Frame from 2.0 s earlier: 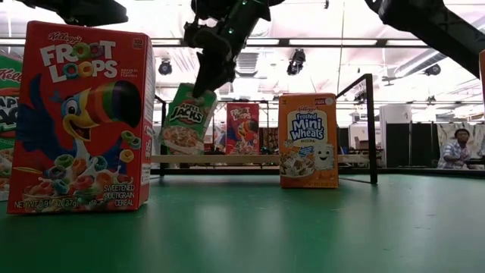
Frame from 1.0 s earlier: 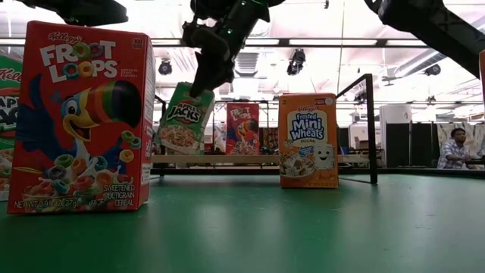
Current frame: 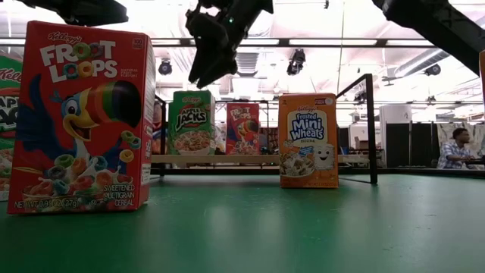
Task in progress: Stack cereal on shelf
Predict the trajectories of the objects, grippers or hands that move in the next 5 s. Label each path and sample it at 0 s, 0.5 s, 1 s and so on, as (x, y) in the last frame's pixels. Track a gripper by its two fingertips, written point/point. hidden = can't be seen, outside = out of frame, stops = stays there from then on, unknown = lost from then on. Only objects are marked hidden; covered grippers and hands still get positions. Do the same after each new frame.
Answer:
green Apple Jacks cereal box: (192, 123) (192, 123) (184, 123) (181, 123) stops
robot's right gripper: (191, 79)/(197, 86) (225, 87)/(226, 89) (203, 108)/(203, 108) (209, 110)/(209, 110) (194, 108)/(194, 108) (204, 116)/(204, 116) (199, 113)/(199, 113) (200, 114)/(201, 114) (189, 124)/(190, 124) (183, 114)/(183, 114) (176, 109)/(177, 109)

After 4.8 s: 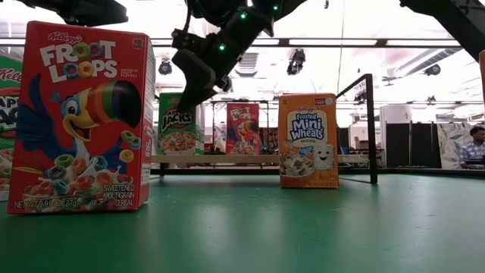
robot's right gripper: (179, 111)/(179, 111) (177, 109)/(177, 109) (174, 108)/(174, 108) (186, 85)/(186, 85) (197, 91)/(197, 91) (202, 114)/(202, 114) (201, 112)/(201, 112) (189, 110)/(190, 110) (194, 115)/(194, 115) (187, 109)/(187, 109) (161, 66)/(161, 66)

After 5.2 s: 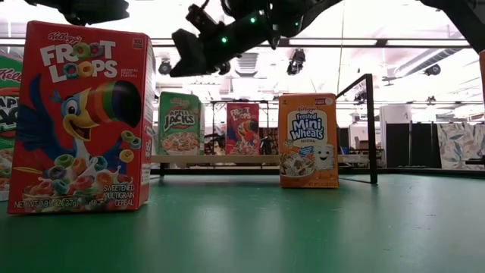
robot's right gripper: (170, 74)/(170, 74) (164, 83)/(164, 83) (160, 93)/(161, 93) (162, 101)/(162, 101) (174, 73)/(174, 73) (189, 97)/(189, 97) (193, 95)/(193, 95) (181, 75)/(181, 75) (178, 98)/(178, 98) (185, 102)/(186, 102) (179, 80)/(179, 79)

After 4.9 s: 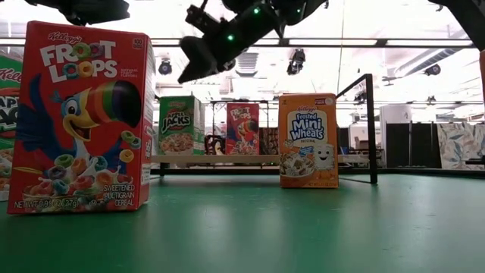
red Froot Loops cereal box: (83, 119) (83, 119) (83, 119) (83, 119) (83, 119) (83, 119) (79, 119) (74, 119) stops
robot's left gripper: (129, 13)/(128, 7) (134, 9)/outside outside outside outside outside outside outside outside stops
robot's right gripper: (179, 81)/(179, 81) (177, 25)/(177, 25) outside (292, 38)/(292, 38) (269, 23)/(268, 24) outside/(201, 17) outside/(156, 31) (153, 15)/(164, 49) (110, 28)/(131, 61) outside/(125, 34) (103, 48)/(122, 72)

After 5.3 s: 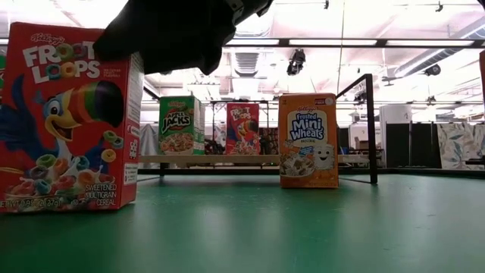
red Froot Loops cereal box: (70, 119) (113, 77) (185, 70) (234, 101) (244, 122) (244, 124) stops
robot's left gripper: outside outside outside outside outside outside outside outside outside outside (152, 6)/outside
robot's right gripper: (105, 48)/(120, 67) (130, 12)/(137, 33) (203, 24)/(203, 34) (241, 76)/(241, 80) (252, 99)/(252, 102) (248, 107)/(248, 110) (247, 105)/(247, 108) (247, 106)/(247, 109) (247, 103)/(248, 109) (237, 58)/(238, 68) (233, 44)/(232, 53)

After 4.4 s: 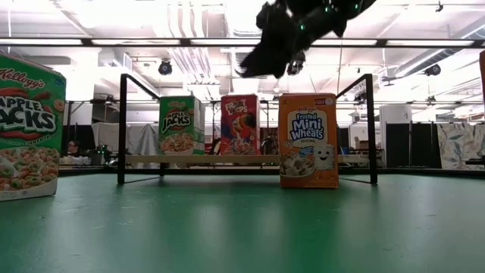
robot's left gripper: outside (152, 6)/outside (150, 6)/outside outside outside outside stops
robot's right gripper: (239, 66)/(240, 75) (233, 44)/(232, 53) (233, 44)/(232, 51) (230, 31)/(228, 35) (229, 38)/(229, 40) (237, 47)/(237, 47) (225, 73)/(225, 73) (218, 80)/(218, 80) (223, 97)/(223, 97) stops

